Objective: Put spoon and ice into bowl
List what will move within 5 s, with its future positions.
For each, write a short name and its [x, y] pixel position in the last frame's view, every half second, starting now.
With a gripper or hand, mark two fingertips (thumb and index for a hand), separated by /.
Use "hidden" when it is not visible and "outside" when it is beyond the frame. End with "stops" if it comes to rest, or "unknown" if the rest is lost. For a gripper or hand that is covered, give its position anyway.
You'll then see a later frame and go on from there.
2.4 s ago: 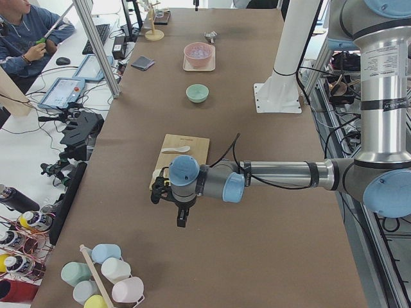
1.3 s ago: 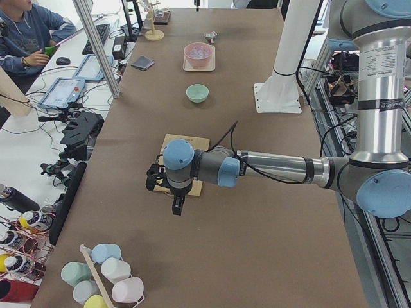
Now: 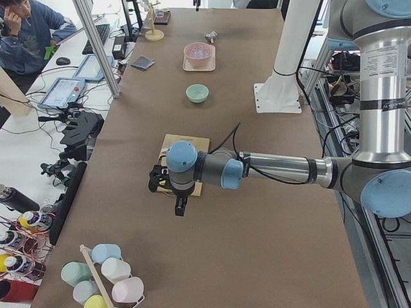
white spoon: hidden hidden hidden [178, 150] [178, 150] [178, 147] [177, 134] [181, 116] [190, 93] stops
left gripper: [179, 216]/[180, 214] [176, 188]/[176, 185] [172, 167]/[172, 165] [170, 158]/[170, 155] [170, 156]/[171, 153] [171, 152]/[171, 149] [170, 138]/[171, 135] [175, 119]/[175, 117] [185, 97]/[186, 95] stops
right gripper: [197, 12]/[197, 10] [197, 13]/[197, 12] [198, 18]/[198, 17] [199, 25]/[199, 24] [198, 33]/[198, 32] [197, 40]/[197, 39] [197, 44]/[197, 42] [198, 48]/[198, 46] [201, 52]/[201, 51] stops
hand on the left: [8, 12]/[16, 14] [10, 18]/[17, 21] [22, 54]/[23, 59] [31, 84]/[29, 92] stops

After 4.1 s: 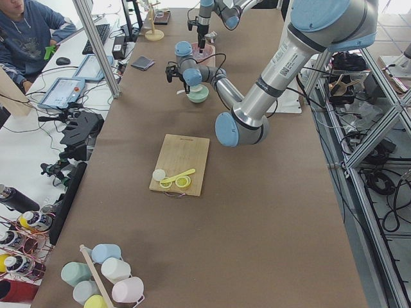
clear ice cube: [201, 53] [201, 53] [201, 54] [202, 54] [201, 66] [201, 79] [200, 89] [201, 92] [201, 95] stops
left gripper: [187, 93]/[187, 91] [185, 95]/[185, 93] [182, 96]/[183, 94] [180, 98]/[181, 95] [174, 119]/[175, 117] [167, 143]/[168, 140] [162, 165]/[163, 162] [159, 183]/[161, 179] [156, 200]/[158, 197] [160, 208]/[162, 205] [166, 214]/[168, 211]
right gripper: [201, 53]/[201, 51] [201, 54]/[201, 52] [201, 55]/[201, 53] [202, 56]/[202, 54] [201, 67]/[201, 65] [201, 80]/[201, 78] [200, 79]/[200, 77] [197, 51]/[198, 50] [195, 24]/[195, 22] [197, 18]/[197, 16] [199, 16]/[199, 14]

